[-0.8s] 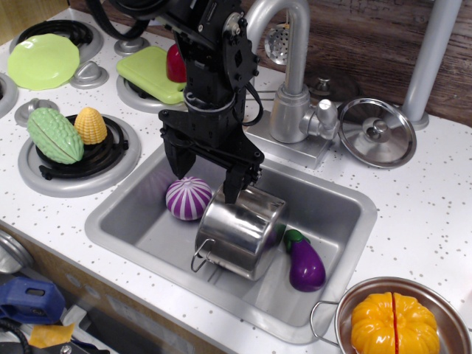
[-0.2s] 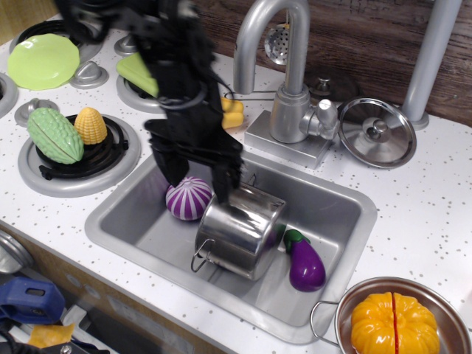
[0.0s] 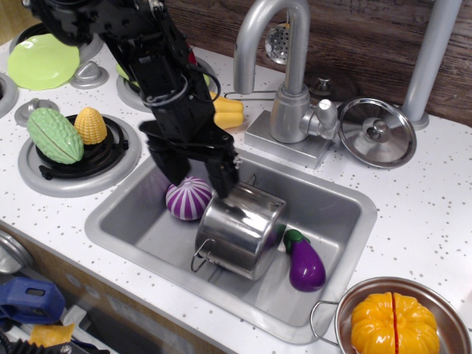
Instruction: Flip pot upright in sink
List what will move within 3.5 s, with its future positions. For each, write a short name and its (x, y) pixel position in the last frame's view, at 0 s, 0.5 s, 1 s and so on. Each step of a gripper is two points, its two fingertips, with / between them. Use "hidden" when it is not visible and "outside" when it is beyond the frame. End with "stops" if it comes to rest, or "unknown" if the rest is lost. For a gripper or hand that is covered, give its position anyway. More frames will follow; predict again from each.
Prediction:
steel pot: (240, 231) (241, 231) (242, 234) (249, 239) (258, 242) (241, 237) (230, 236) (231, 241)
black robot gripper: (177, 184)/(225, 197) (194, 195)/(232, 194) (213, 212)/(246, 206) (230, 227)/(261, 216) (251, 236)/(265, 226) (245, 230)/(257, 225) (242, 228)/(253, 228) (243, 235)/(255, 238)

